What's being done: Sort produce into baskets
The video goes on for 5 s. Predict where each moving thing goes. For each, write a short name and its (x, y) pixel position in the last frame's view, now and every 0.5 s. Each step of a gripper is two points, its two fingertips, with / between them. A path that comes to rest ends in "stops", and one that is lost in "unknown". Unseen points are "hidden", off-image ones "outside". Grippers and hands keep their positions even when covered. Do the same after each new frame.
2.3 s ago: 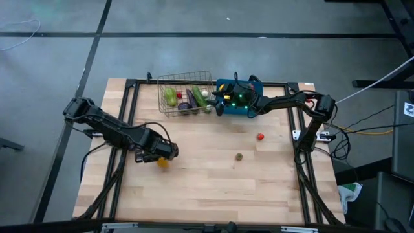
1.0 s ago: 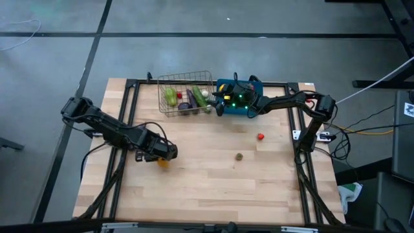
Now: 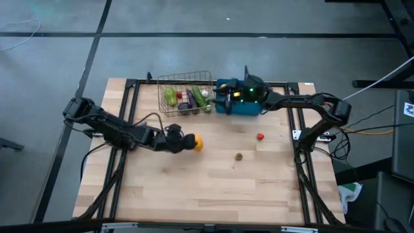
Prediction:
yellow-orange mango: (197, 142) (208, 129) (219, 115) (228, 104) hidden hidden hidden hidden hidden hidden hidden
red strawberry: (260, 137) (260, 137) (260, 137) (260, 137) (260, 137) (260, 137) hidden hidden hidden (252, 133) (249, 118)
robot's left gripper: (192, 145)/(196, 144) (213, 111)/(217, 112) (226, 90)/(231, 93) (224, 88)/(230, 93) (223, 88)/(230, 93) (223, 88)/(230, 93) (223, 88)/(230, 93) (223, 88)/(230, 93) (223, 88)/(230, 93) (223, 88)/(230, 93) (219, 85)/(226, 92)
robot's right gripper: (211, 100)/(214, 91) (230, 80)/(233, 71) (239, 80)/(242, 71) (238, 84)/(242, 76) (245, 104)/(250, 97) (255, 119)/(260, 113) (258, 134)/(266, 128) (258, 139)/(265, 133) (258, 139)/(265, 134) (256, 138)/(259, 135) (243, 121)/(246, 118)

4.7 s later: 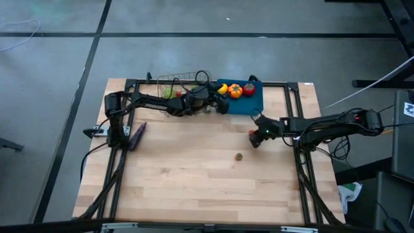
red strawberry: (252, 133) (248, 107) (247, 99) (246, 97) (245, 98) (240, 107) stops
purple eggplant: (136, 137) (136, 137) (136, 137) (136, 137) (136, 137) (136, 137) (137, 137) (149, 139) (170, 140) (188, 117) (182, 101)
robot's left gripper: (224, 86)/(230, 93) (209, 87)/(215, 95) (168, 103)/(174, 111) (144, 120)/(151, 127) (140, 129)/(147, 136) (140, 130)/(147, 135) (139, 130)/(146, 134) (147, 132)/(151, 134) (177, 136)/(180, 138) (199, 102)/(201, 105) (183, 86)/(187, 89)
robot's right gripper: (251, 136)/(253, 134) (244, 109)/(247, 106) (246, 101)/(249, 99) (243, 98)/(247, 96) (242, 99)/(246, 97) (239, 98)/(247, 94) (239, 98)/(246, 94) (234, 107)/(240, 101) (233, 110)/(238, 104) (232, 116)/(235, 110) (232, 116)/(235, 110)

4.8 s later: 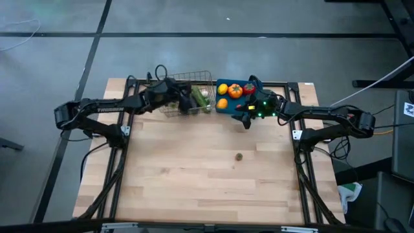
robot's left gripper: (189, 87)/(193, 90) (182, 88)/(187, 91) (180, 88)/(186, 92) (180, 87)/(187, 92) (180, 87)/(187, 92) (180, 87)/(187, 92) (180, 87)/(187, 91) (178, 79)/(184, 83) (174, 92)/(176, 96) (180, 120)/(180, 120) (167, 120)/(167, 120)
robot's right gripper: (232, 116)/(235, 110) (232, 116)/(235, 110) (231, 121)/(233, 115) (234, 149)/(234, 140) (239, 160)/(238, 150) (239, 161)/(239, 151) (236, 157)/(236, 152) (224, 132)/(225, 127) (228, 101)/(230, 96) (237, 91)/(240, 87) (236, 97)/(239, 93)

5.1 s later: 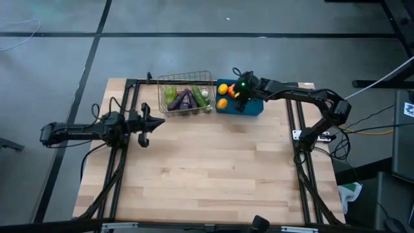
robot's right gripper: (236, 98)/(239, 94) (235, 102)/(238, 98) (235, 103)/(240, 96) (242, 101)/(246, 94) (249, 123)/(251, 116) (254, 124)/(254, 123) (255, 121)/(256, 121) (253, 125)/(253, 125) (254, 126)/(254, 126) (256, 131)/(256, 131) (256, 130)/(256, 130)

